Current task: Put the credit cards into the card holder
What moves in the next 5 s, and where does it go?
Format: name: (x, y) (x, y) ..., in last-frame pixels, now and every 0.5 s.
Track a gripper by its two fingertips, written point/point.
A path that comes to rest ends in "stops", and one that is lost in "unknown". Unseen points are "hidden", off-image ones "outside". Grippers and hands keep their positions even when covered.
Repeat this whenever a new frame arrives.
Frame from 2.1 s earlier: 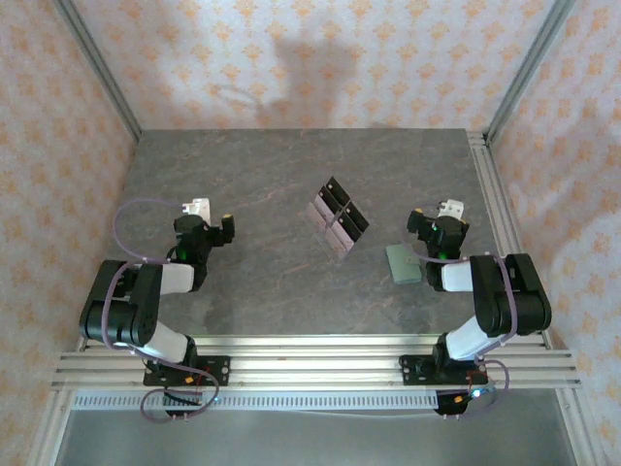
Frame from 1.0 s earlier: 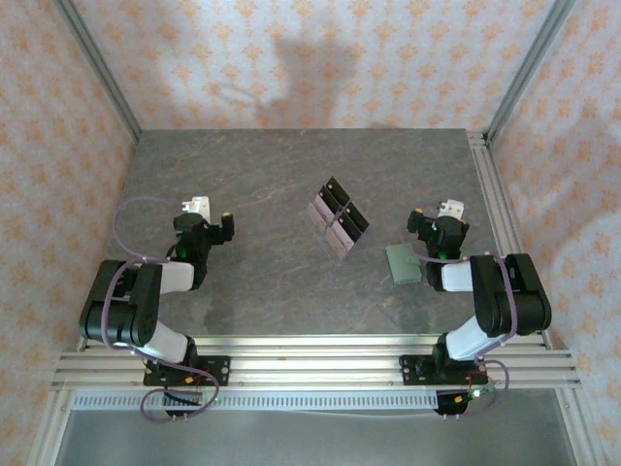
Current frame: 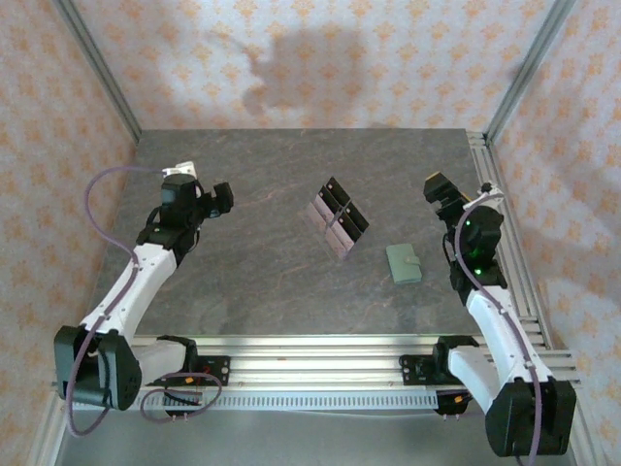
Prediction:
clear acrylic card stand: (337, 219) (337, 219) (337, 219) (336, 216) (339, 210) (346, 202) stops
pink credit card: (316, 217) (316, 217) (316, 217) (316, 214) hidden hidden hidden hidden (328, 195) stops
robot's left gripper: (187, 197)/(222, 188) (226, 220)/(260, 214) (257, 226)/(291, 224) (271, 219)/(303, 220) (283, 212)/(315, 214) (297, 203)/(329, 206) (289, 205)/(322, 208) (265, 192)/(300, 190) (256, 220)/(291, 216) (259, 223)/(294, 217) (261, 223)/(295, 218)
robot's right gripper: (437, 175)/(457, 194) (372, 213)/(392, 225) (356, 248)/(379, 254) (358, 248)/(377, 253) (371, 234)/(389, 240) (373, 225)/(390, 232) (378, 216)/(396, 224) (398, 238)/(421, 246) (403, 254)/(424, 259) (407, 262)/(420, 265) (412, 262)/(412, 262)

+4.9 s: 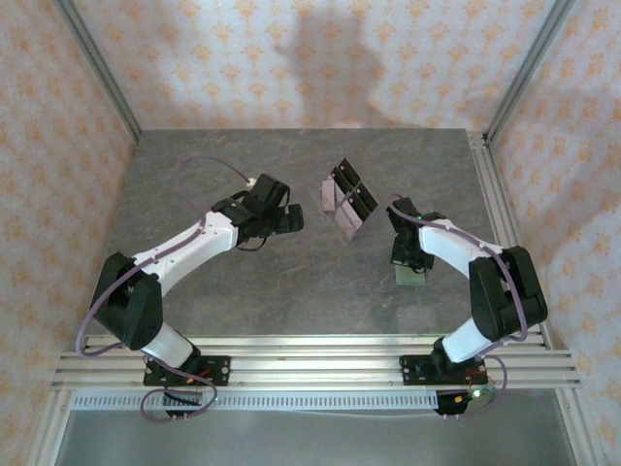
green card holder wallet: (409, 266) (372, 268) (311, 266) (306, 263) (309, 259) (306, 253) (304, 250) (299, 248) (293, 248) stops
robot's left gripper: (261, 223)/(295, 218) (257, 226)/(291, 221) (247, 253)/(281, 247) (256, 260)/(288, 252) (270, 255)/(298, 244) (280, 245)/(302, 231) (286, 243)/(300, 232) (293, 234)/(293, 234) (282, 230)/(282, 230) stops
robot's right gripper: (413, 262)/(413, 262) (376, 263)/(376, 263) (315, 262)/(315, 262) (310, 259)/(310, 259) (314, 256)/(314, 256) (309, 247)/(309, 247) (307, 245)/(307, 245) (311, 243)/(311, 243) (318, 239)/(328, 245) (296, 239)/(309, 244) (293, 245)/(304, 249)

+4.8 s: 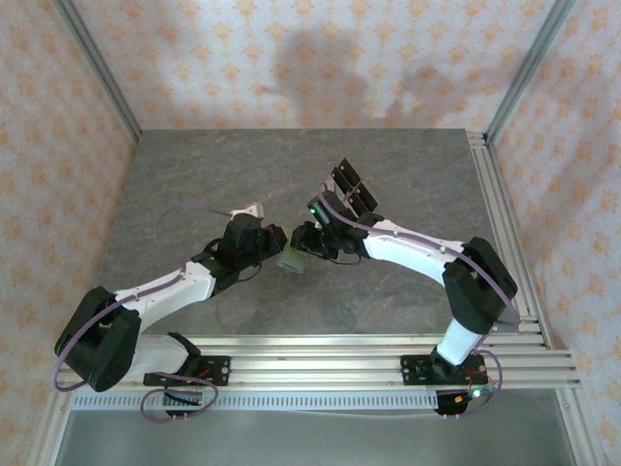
green card holder wallet: (292, 251) (292, 251) (292, 251) (290, 252) (289, 252) (290, 252) (298, 264) (301, 263) (303, 265) (299, 269) (299, 271)
robot's left gripper: (284, 233)/(284, 233) (284, 233)/(284, 233) (285, 232)/(285, 232) (285, 234)/(286, 234) (285, 233)/(285, 233) (285, 233)/(285, 233) (277, 245)/(291, 240) (273, 247)/(291, 242) (276, 249)/(294, 246) (266, 266)/(277, 264) (267, 269)/(279, 267)
robot's right gripper: (295, 244)/(306, 248) (293, 245)/(305, 249) (293, 240)/(305, 245) (298, 248)/(300, 249) (305, 250)/(305, 250) (321, 257)/(321, 257) (319, 257)/(319, 257) (314, 247)/(314, 247) (314, 243)/(314, 243) (336, 271)/(336, 271) (352, 269)/(352, 269)

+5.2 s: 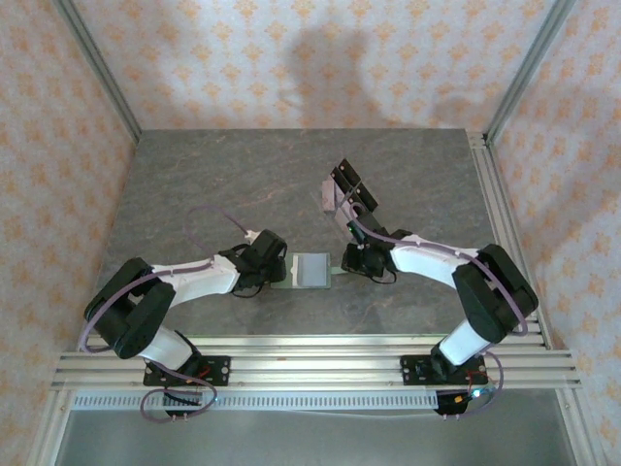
robot's left gripper: (267, 270)/(280, 268) (267, 272)/(280, 270) (267, 272)/(280, 270) (267, 272)/(280, 270) (267, 272)/(280, 270) (250, 264)/(263, 261) (235, 267)/(251, 262) (270, 252)/(290, 250) (270, 260)/(290, 259) (267, 264)/(287, 263) (266, 264)/(287, 263)
robot's right gripper: (348, 265)/(356, 267) (323, 249)/(336, 252) (314, 264)/(326, 267) (312, 265)/(325, 268) (301, 262)/(312, 265) (280, 253)/(291, 256) (273, 251)/(284, 254) (335, 211)/(347, 214) (330, 198)/(342, 198) (329, 194)/(339, 194) (327, 192)/(335, 192)

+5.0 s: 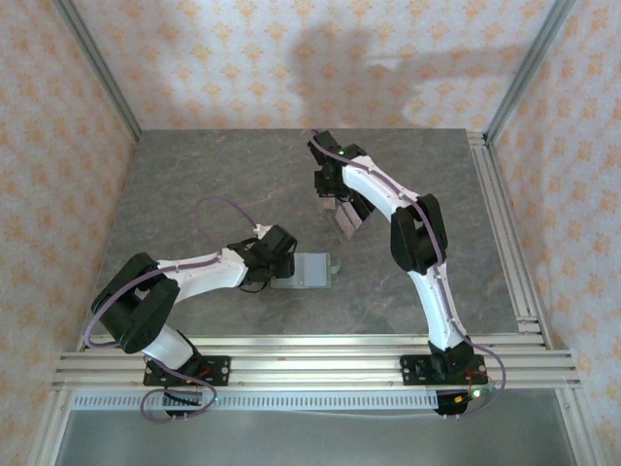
pink credit card: (328, 194) (328, 193) (327, 191) (322, 196) (318, 249) (317, 273) (325, 268) (318, 263) (318, 261) (315, 261) (310, 262)
robot's left gripper: (266, 264)/(287, 263) (266, 265)/(287, 264) (267, 264)/(287, 264) (265, 264)/(285, 263) (256, 267)/(277, 266) (252, 271)/(272, 271) (251, 274)/(272, 273) (257, 260)/(279, 259) (262, 267)/(283, 267) (257, 267)/(277, 268) (244, 258)/(267, 256)
robot's right gripper: (327, 192)/(336, 192) (328, 193)/(333, 193) (330, 191)/(330, 191) (322, 186)/(322, 186) (321, 248)/(321, 248) (319, 272)/(319, 272) (327, 266)/(327, 266) (320, 263)/(320, 263) (321, 260)/(321, 260) (318, 258)/(318, 258) (311, 260)/(311, 260)

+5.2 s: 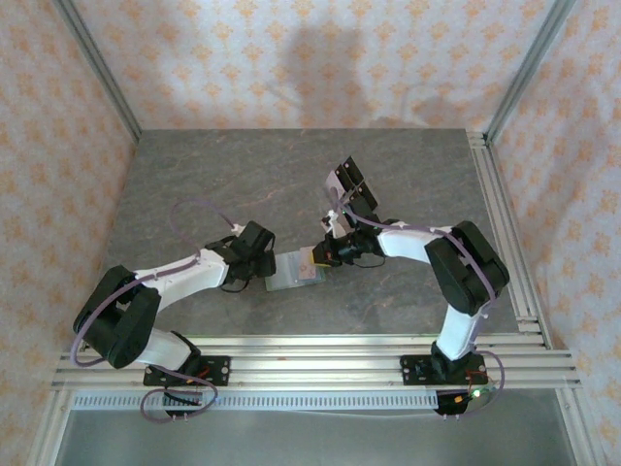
robot's right gripper: (311, 262)/(311, 262) (305, 264)/(305, 264) (302, 263)/(302, 263) (305, 258)/(305, 258) (302, 264)/(302, 264) (302, 268)/(302, 268) (303, 269)/(303, 269) (301, 268)/(301, 268) (297, 266)/(301, 268) (299, 266)/(304, 268) (303, 266)/(308, 268)

